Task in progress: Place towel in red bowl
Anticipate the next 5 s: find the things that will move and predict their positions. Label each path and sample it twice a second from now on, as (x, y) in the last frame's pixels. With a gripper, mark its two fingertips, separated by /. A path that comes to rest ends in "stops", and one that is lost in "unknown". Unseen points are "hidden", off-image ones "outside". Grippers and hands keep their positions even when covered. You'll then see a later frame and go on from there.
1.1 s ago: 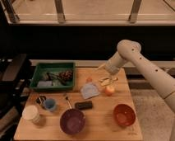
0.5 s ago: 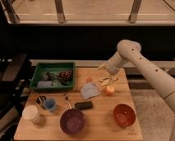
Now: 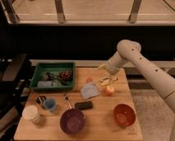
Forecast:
light blue towel: (90, 91) (90, 91) (90, 91) (90, 91) (90, 91) (90, 91) (89, 91) (89, 91) (88, 90) (96, 88) (104, 92)
robot's right gripper: (109, 84)/(96, 72) (109, 84)/(96, 72) (109, 84)/(96, 72) (101, 86)/(87, 75) (97, 89)/(84, 79) (95, 91)/(82, 81) (95, 93)/(83, 83) (92, 91)/(85, 85) (91, 88)/(89, 86) (97, 83)/(95, 81) (109, 90)/(107, 88)

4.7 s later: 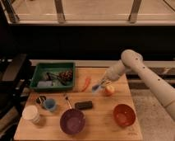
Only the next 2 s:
light blue towel: (98, 86) (107, 96) (116, 105) (122, 112) (124, 113)
robot's right gripper: (102, 85)/(100, 83) (114, 94)/(111, 92) (125, 105)/(120, 100) (133, 118)/(120, 101) (134, 119)/(121, 101)

